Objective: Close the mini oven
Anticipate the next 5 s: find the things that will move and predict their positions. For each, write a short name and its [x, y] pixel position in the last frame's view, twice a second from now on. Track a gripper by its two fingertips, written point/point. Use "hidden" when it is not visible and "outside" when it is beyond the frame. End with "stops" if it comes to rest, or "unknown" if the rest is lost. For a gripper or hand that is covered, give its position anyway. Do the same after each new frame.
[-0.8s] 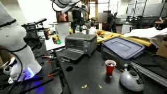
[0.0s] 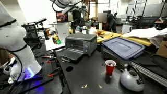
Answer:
mini oven glass door: [70, 55] [70, 55] [70, 55] [70, 55] [70, 55] [70, 55] [70, 55] [70, 55] [70, 54] [70, 51] [72, 48]
gripper: [81, 32]/[75, 34] [82, 40]/[76, 39] [82, 47]/[77, 44] [81, 53]/[77, 48] [80, 57]/[77, 51] [79, 61]/[77, 54] [76, 63]/[75, 56] [74, 62]/[74, 54] [74, 60]/[74, 53] [75, 55]/[74, 48] [75, 46]/[73, 40]

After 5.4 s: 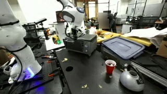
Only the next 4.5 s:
gripper: [74, 40]/[73, 35] [75, 38]/[73, 32] [75, 38]/[71, 34] [76, 34]/[71, 31] [77, 32]/[72, 30] [78, 31]/[73, 30] [79, 35]/[75, 33] [78, 37]/[74, 35] [75, 28]/[71, 26] [73, 22]/[70, 21]

